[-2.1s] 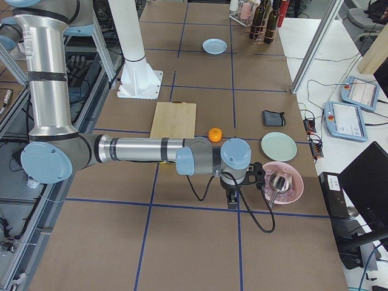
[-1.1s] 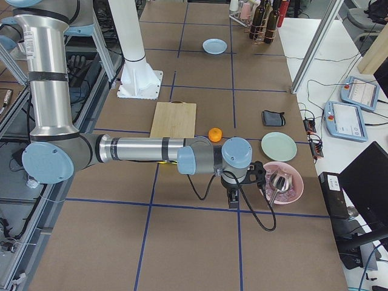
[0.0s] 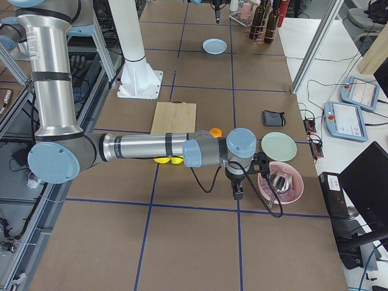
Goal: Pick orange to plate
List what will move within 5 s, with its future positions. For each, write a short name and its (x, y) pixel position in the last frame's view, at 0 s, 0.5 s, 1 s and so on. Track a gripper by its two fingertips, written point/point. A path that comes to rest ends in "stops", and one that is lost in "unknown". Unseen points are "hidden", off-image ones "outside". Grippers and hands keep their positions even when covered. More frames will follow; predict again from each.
light blue plate: (215, 46) (215, 46) (215, 46) (215, 46) (214, 46) (213, 46) (218, 41) (216, 58) (213, 75) (213, 81) (213, 84)
robot's left gripper: (213, 28)/(214, 33) (210, 35)/(211, 39) (210, 38)/(211, 43) (209, 40)/(210, 44) (209, 41)/(210, 43) (209, 40)/(209, 41) (215, 34)/(215, 34) (217, 49)/(217, 49) (207, 69)/(207, 69) (207, 75)/(207, 75) (209, 70)/(212, 73)
robot's right gripper: (232, 173)/(236, 194) (232, 171)/(235, 192) (231, 171)/(235, 192) (231, 170)/(235, 192) (231, 170)/(235, 192) (232, 170)/(235, 191) (232, 169)/(235, 191) (231, 170)/(233, 192) (232, 168)/(233, 189) (232, 167)/(233, 188) (234, 160)/(235, 180)

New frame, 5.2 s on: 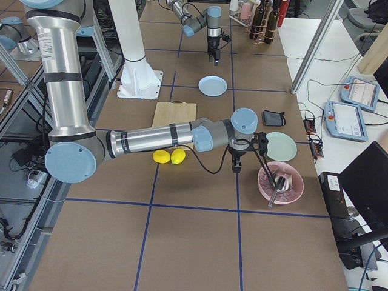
orange fruit: hidden (215, 135) (215, 135) (215, 135) (215, 135) (215, 134) (216, 130) (217, 109) (217, 89) (215, 85) (214, 82)
robot's left gripper: (210, 64)/(214, 68) (211, 51)/(215, 56) (218, 37)/(222, 42) (219, 34)/(223, 39) (219, 34)/(223, 39) (219, 34)/(222, 39) (219, 34)/(222, 39) (218, 32)/(222, 38) (221, 23)/(222, 29) (223, 15)/(222, 22) (222, 13)/(222, 20)
robot's right gripper: (234, 151)/(234, 170) (231, 130)/(232, 147) (222, 119)/(222, 133) (217, 122)/(217, 135) (215, 127)/(215, 140) (215, 130)/(215, 141) (216, 125)/(217, 135) (221, 101)/(222, 110) (218, 83)/(217, 92) (216, 79)/(214, 86) (215, 78)/(214, 86)

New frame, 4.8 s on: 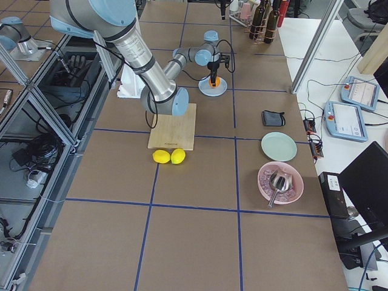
robot's left gripper: (222, 14)/(222, 21) (222, 11)/(222, 18) (223, 2)/(221, 9) outside/(217, 1) outside stops
robot's right gripper: (215, 79)/(214, 86) (216, 75)/(215, 84) (222, 72)/(222, 81) (229, 86)/(231, 98) (230, 114)/(235, 129) (229, 151)/(234, 169) (226, 182)/(230, 204) (224, 190)/(227, 212) stops

